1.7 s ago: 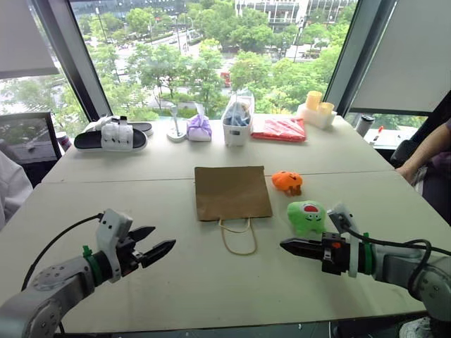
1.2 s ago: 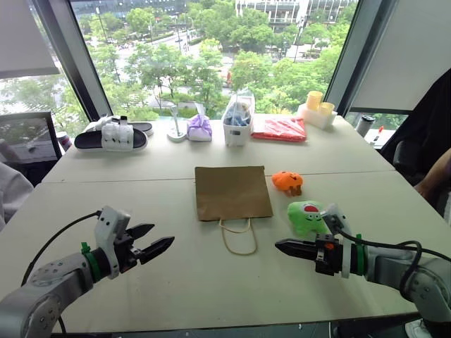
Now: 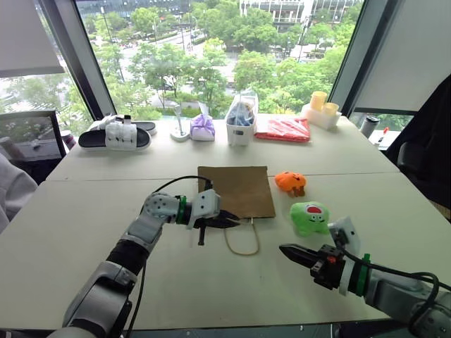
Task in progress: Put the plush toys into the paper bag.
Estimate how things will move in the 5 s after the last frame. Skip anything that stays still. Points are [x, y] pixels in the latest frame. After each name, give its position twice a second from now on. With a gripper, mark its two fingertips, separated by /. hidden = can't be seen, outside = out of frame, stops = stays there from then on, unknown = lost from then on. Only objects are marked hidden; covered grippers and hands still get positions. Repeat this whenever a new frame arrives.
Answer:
brown paper bag: [235, 194] [237, 189] [238, 188] [238, 189] [238, 185] [239, 187] stops
green plush toy: [309, 218] [305, 216] [302, 215] [300, 214] [298, 214] [297, 214] [295, 215] [300, 215] [292, 211] [258, 202] [246, 200]
orange plush toy: [290, 182] [286, 181] [283, 181] [282, 181] [281, 181] [282, 181] [282, 181] [285, 182] [285, 182] [284, 182] hidden
left gripper: [240, 219]/[240, 224] [245, 189]/[245, 192] [249, 167]/[249, 169] [258, 159]/[258, 161] [265, 154]/[266, 156] [258, 157]/[259, 159] [251, 159]/[252, 162] [244, 164]/[245, 166] [243, 162]/[244, 164] [246, 153]/[247, 156] [244, 151]/[245, 153]
right gripper: [279, 247]/[280, 245] [258, 219]/[261, 217] [242, 202]/[245, 199] [235, 201]/[239, 198] [243, 203]/[247, 200] [263, 204]/[270, 201] [283, 205]/[293, 202] [296, 208]/[306, 204] [289, 204]/[297, 201] [254, 194]/[261, 190] [241, 195]/[252, 189]

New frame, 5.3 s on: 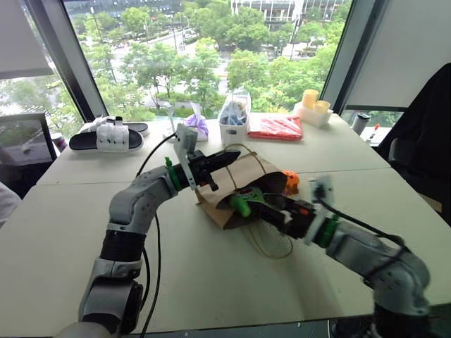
brown paper bag: [241, 190] [230, 186] [230, 182] [233, 185] [236, 182] [238, 182] [243, 186] [245, 184] [243, 183] [244, 184] [257, 201]
green plush toy: [247, 201] [235, 190] [228, 182] [228, 183] [234, 182] [236, 180] [237, 184] [237, 181] [235, 181] [233, 180] hidden
orange plush toy: [285, 182] [277, 180] [280, 180] [309, 158] [279, 187] [259, 184] [263, 194] [264, 193] [262, 192] [259, 190] [254, 194]
left gripper: [240, 151]/[241, 153] [228, 137]/[229, 139] [223, 134]/[224, 137] [234, 131]/[235, 133] [240, 125]/[242, 127] [244, 123]/[245, 125] [240, 123]/[240, 125] [234, 123]/[236, 125] [231, 123]/[233, 125] [226, 126]/[227, 128] [217, 139]/[218, 141]
right gripper: [247, 202]/[263, 195] [290, 172]/[313, 175] [278, 176]/[288, 173] [308, 156]/[312, 153] [277, 180]/[285, 177] [249, 179]/[259, 175] [277, 165]/[302, 158] [302, 194]/[320, 193] [298, 205]/[306, 205] [298, 196]/[301, 195] [307, 154]/[311, 154]

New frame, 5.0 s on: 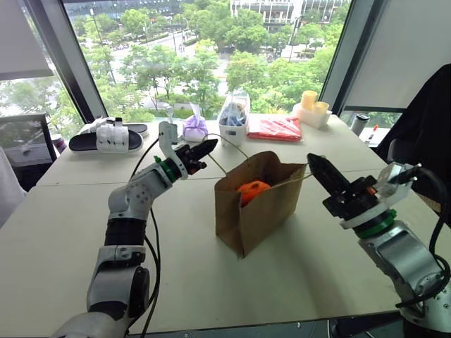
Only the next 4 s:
brown paper bag: [257, 201] [255, 203] [256, 203] [262, 204] [268, 204] [271, 201] [268, 190] [263, 192] [259, 194]
orange plush toy: [254, 194] [253, 204] [254, 204] [256, 205] hidden hidden hidden hidden hidden
left gripper: [217, 139]/[218, 141] [221, 127]/[223, 130] [174, 182]/[188, 187] [222, 201]/[236, 220] [245, 207]/[257, 229] [248, 208]/[250, 212] [236, 187]/[238, 191] [227, 176]/[230, 192] [216, 162]/[220, 185]
right gripper: [307, 154]/[311, 154] [298, 165]/[302, 164] [271, 219]/[275, 218] [252, 214]/[255, 214] [248, 209]/[252, 208] [249, 207]/[253, 207] [258, 214]/[262, 214] [260, 222]/[264, 222] [259, 230]/[263, 229]

